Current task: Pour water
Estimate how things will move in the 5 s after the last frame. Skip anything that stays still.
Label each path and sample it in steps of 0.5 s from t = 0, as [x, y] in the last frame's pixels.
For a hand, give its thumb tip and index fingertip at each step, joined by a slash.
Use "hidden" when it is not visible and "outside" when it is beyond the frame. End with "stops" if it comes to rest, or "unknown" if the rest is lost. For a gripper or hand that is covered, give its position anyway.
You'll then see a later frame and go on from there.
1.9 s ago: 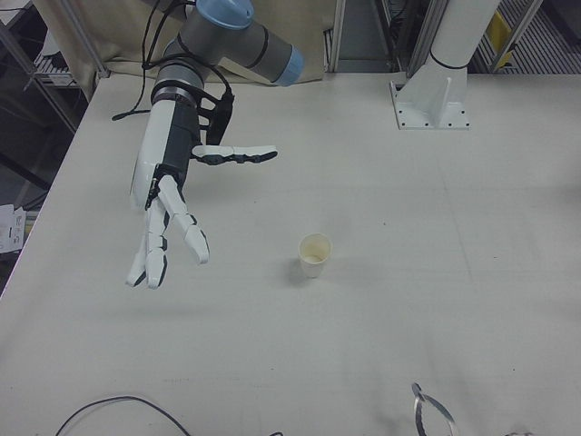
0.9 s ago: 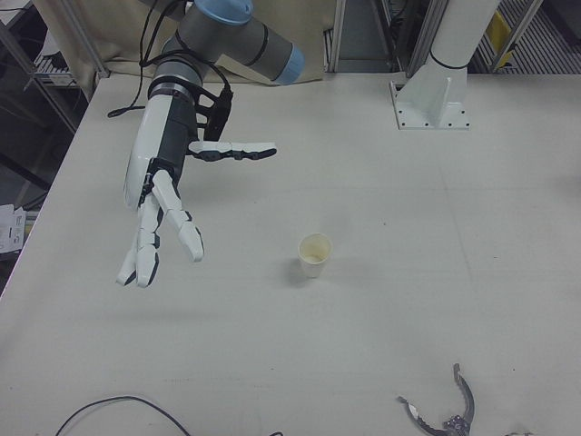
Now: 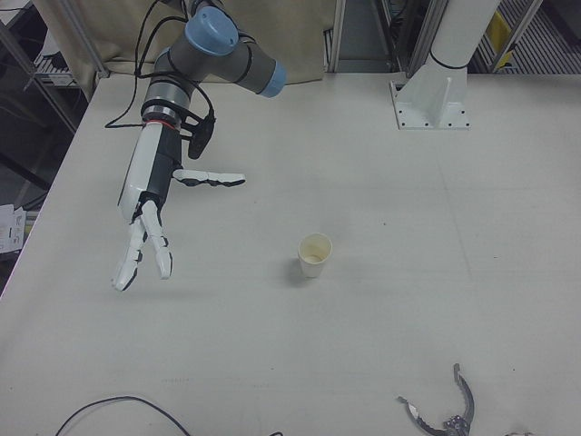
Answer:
left robot hand: [244, 180]/[166, 277] [249, 182]/[177, 279] [254, 184]/[187, 280] [255, 185]/[189, 280] [256, 185]/[192, 280] [258, 186]/[195, 280] [260, 186]/[199, 281] [262, 187]/[203, 282] stops

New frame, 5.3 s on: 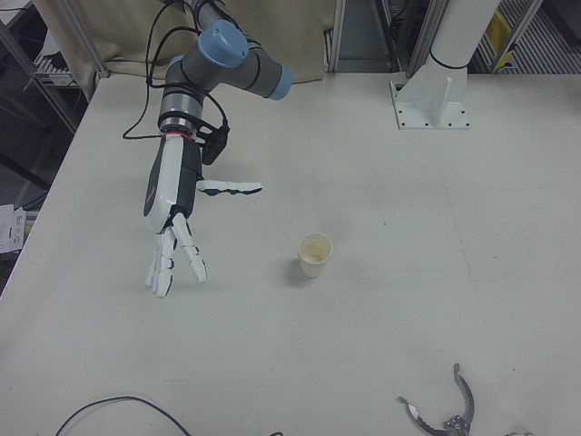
left robot hand: [261, 188]/[203, 282] [271, 205]/[219, 299] [281, 222]/[234, 316] [291, 218]/[248, 306] [302, 206]/[262, 285] [313, 206]/[278, 281] [326, 213]/[294, 284] [336, 218]/[307, 286] [334, 220]/[304, 288] [332, 221]/[302, 289] [334, 226]/[305, 290]

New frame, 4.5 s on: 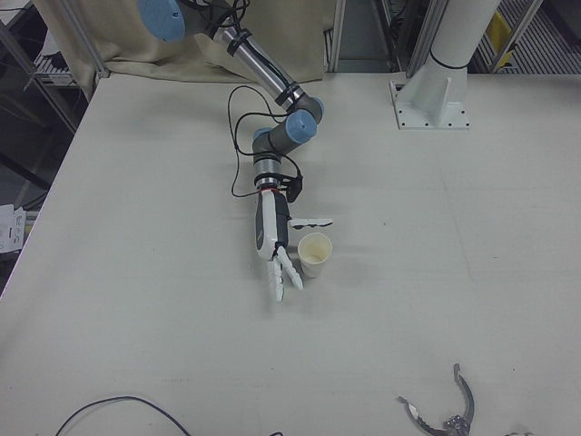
white paper cup: [314, 254] [314, 254] [314, 254] [328, 252] [338, 247] [348, 240] [357, 234] [362, 225] [398, 191] hidden hidden
grey-brown cup: hidden hidden hidden hidden hidden hidden hidden [577, 218] [521, 194] [503, 186] [495, 182]
left robot hand: [332, 222]/[301, 289] [334, 226]/[305, 290] [336, 231]/[308, 291] [352, 232]/[333, 289] [364, 228]/[344, 282] [376, 223]/[352, 273] [387, 218]/[360, 265] [395, 208]/[366, 257] [431, 177]/[412, 223] [468, 157]/[466, 191] [505, 140]/[521, 160]
right robot hand: outside outside outside outside outside outside outside [575, 197]/[579, 227] [511, 174]/[513, 200] [492, 167]/[493, 191] [485, 164]/[483, 187]

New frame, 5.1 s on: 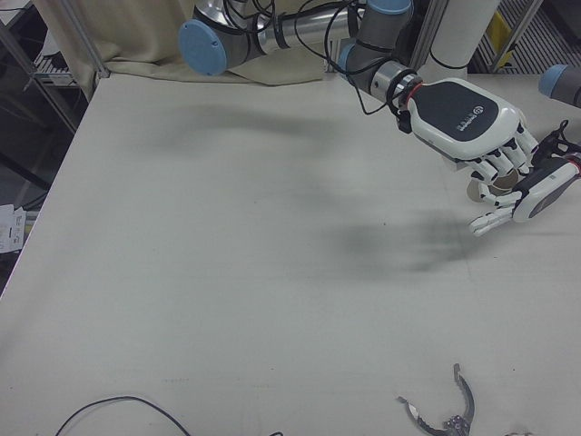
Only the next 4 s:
white paper cup: hidden hidden [447, 136] [404, 172] [345, 222] [299, 258] [294, 251] stops
grey-brown cup: [493, 181] [516, 189] [540, 198] hidden hidden hidden hidden hidden hidden
left robot hand: [513, 136]/[534, 153] [497, 135]/[505, 157] [482, 135]/[477, 162] [434, 167]/[420, 198] [373, 211]/[351, 245] [326, 244]/[298, 279] [320, 238]/[294, 271] stops
right robot hand: [483, 163]/[481, 186] [504, 171]/[506, 195] [525, 178]/[531, 205] outside outside outside outside outside outside

